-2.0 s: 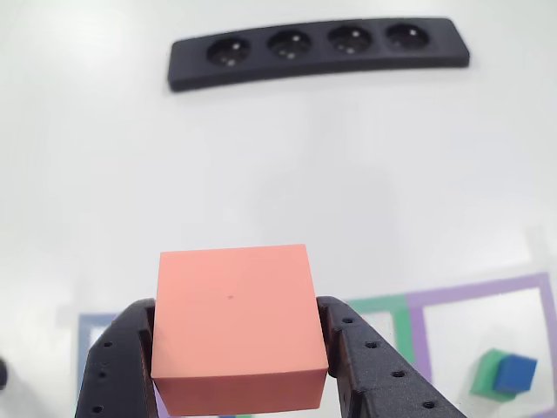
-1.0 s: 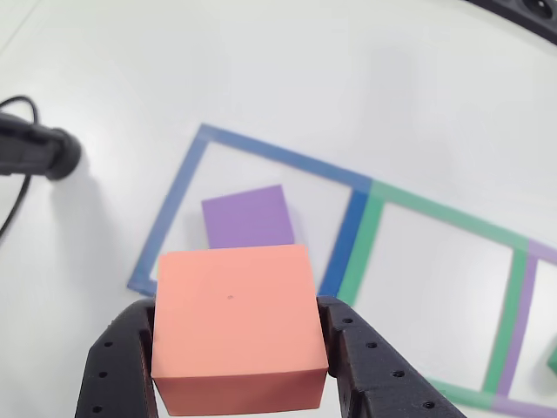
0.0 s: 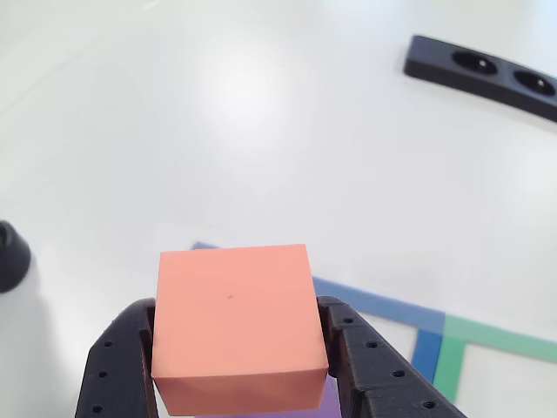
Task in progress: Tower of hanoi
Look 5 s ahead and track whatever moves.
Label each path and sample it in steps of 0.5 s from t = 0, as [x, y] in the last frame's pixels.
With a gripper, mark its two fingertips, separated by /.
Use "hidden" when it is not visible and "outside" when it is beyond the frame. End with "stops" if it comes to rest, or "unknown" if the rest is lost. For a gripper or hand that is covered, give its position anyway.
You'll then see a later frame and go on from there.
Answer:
salmon pink block: [238, 330] [238, 335] [237, 341] [237, 346] [240, 399] [204, 365] [158, 309] [112, 253] hidden hidden hidden
small blue cube: hidden hidden hidden hidden hidden hidden hidden [455, 188] [361, 212] [252, 222] [192, 271]
green cube: hidden hidden hidden hidden hidden hidden hidden [444, 193] [346, 221] [244, 242] [190, 295]
black robot gripper: [148, 303]/[324, 300] [147, 303]/[323, 300] [146, 304]/[323, 300] [145, 304]/[322, 300] [110, 306]/[322, 300] [151, 306]/[322, 300] [211, 305]/[322, 300] [272, 304]/[322, 300] [235, 302]/[322, 300] [124, 307]/[322, 300] [96, 308]/[322, 300]

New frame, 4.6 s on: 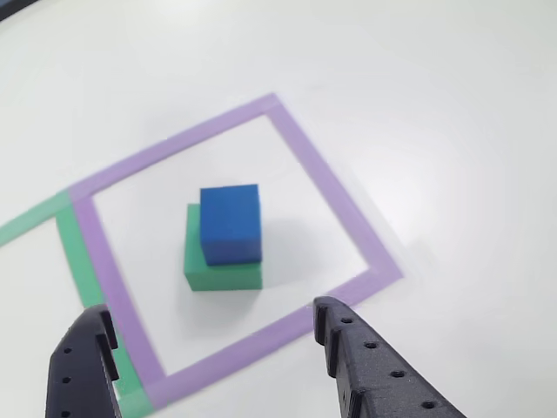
salmon pink block: hidden hidden hidden hidden hidden hidden hidden hidden [0, 408] [38, 280] hidden
small blue cube: [231, 225] [183, 283] [225, 297] [219, 309] [219, 314] [237, 312] [272, 311] stops
green cube: [224, 246] [181, 307] [218, 324] [212, 338] [209, 345] [215, 345] [233, 347] [305, 413] [343, 340] [381, 239] [450, 245]
black robot gripper: [102, 307]/[322, 300] [94, 308]/[322, 300] [94, 308]/[322, 300] [112, 306]/[322, 300] [143, 303]/[322, 300] [186, 301]/[323, 300] [220, 301]/[324, 300] stops

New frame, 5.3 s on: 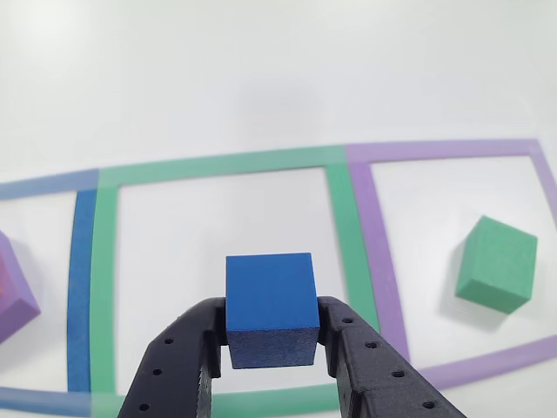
small blue cube: [272, 311] [272, 311] [272, 311] [272, 311] [271, 370] [252, 395] [160, 285] hidden hidden hidden hidden
green cube: [496, 265] [536, 305] [552, 297] [555, 292] [549, 354] [513, 374] [365, 226] [276, 190] [227, 228] [178, 266] [178, 293]
black robot gripper: [220, 301]/[324, 300] [220, 301]/[324, 300] [220, 301]/[324, 300] [220, 301]/[324, 300] [198, 301]/[323, 300] [192, 302]/[322, 300] [249, 303]/[322, 300] [223, 306]/[322, 300] [142, 310]/[322, 300] [61, 314]/[322, 300] [68, 313]/[322, 300]

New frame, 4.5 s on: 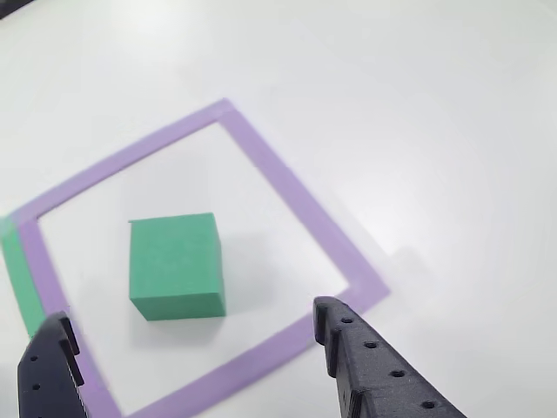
salmon pink block: hidden hidden hidden hidden hidden hidden hidden [115, 242] [194, 231] [219, 300] [244, 369]
small blue cube: hidden hidden hidden hidden hidden [124, 389] [193, 322] [298, 258] [371, 266] hidden hidden
green cube: [178, 266] [178, 293] [178, 319] [220, 338] [253, 340] stops
black robot gripper: [61, 314]/[322, 300] [68, 313]/[322, 300] [76, 311]/[322, 300] [148, 303]/[322, 300] [183, 301]/[324, 300] stops

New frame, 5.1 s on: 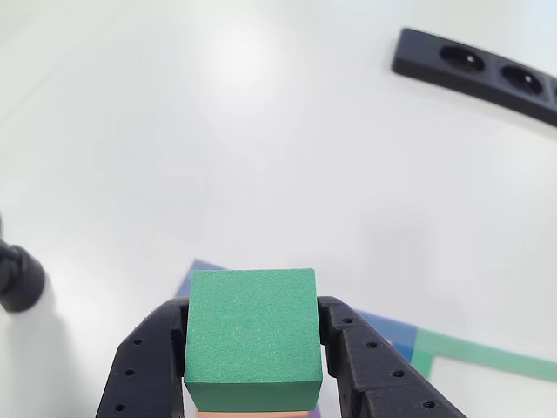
salmon pink block: [249, 383] [253, 397] [252, 400] [253, 407] [254, 412] [242, 404] [179, 344] [124, 264] [29, 224] hidden hidden
small blue cube: hidden hidden hidden hidden hidden hidden hidden [292, 226] [253, 226] [206, 272] [188, 299]
green cube: [253, 340] [253, 340] [253, 340] [253, 340] [253, 375] [238, 390] [168, 321] [106, 247] [20, 206] hidden hidden
black robot gripper: [183, 301]/[324, 300] [183, 301]/[324, 300] [183, 301]/[324, 300] [183, 301]/[324, 300] [161, 302]/[323, 300] [169, 303]/[322, 300] [270, 304]/[322, 300] [262, 303]/[322, 300] [150, 305]/[322, 300] [98, 308]/[322, 300] [94, 308]/[322, 300]

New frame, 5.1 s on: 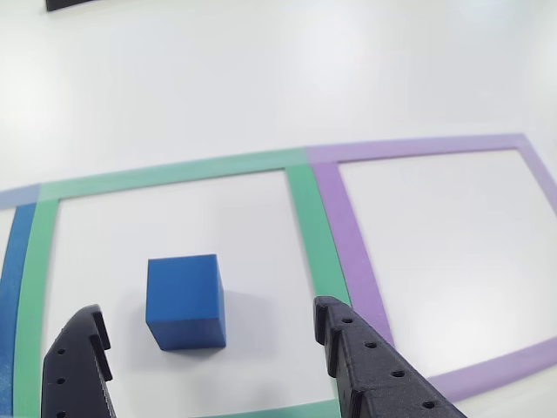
salmon pink block: hidden hidden hidden hidden hidden hidden [187, 274] [237, 252] [240, 305] [248, 374] [256, 404]
small blue cube: [185, 302] [205, 315] [230, 322] [260, 320] [272, 319] stops
green cube: hidden hidden hidden hidden hidden hidden [172, 257] [230, 232] [235, 280] [245, 343] [252, 370]
black robot gripper: [94, 308]/[322, 300] [101, 307]/[322, 300] [130, 305]/[322, 300] [194, 302]/[323, 300] [220, 301]/[324, 300] stops

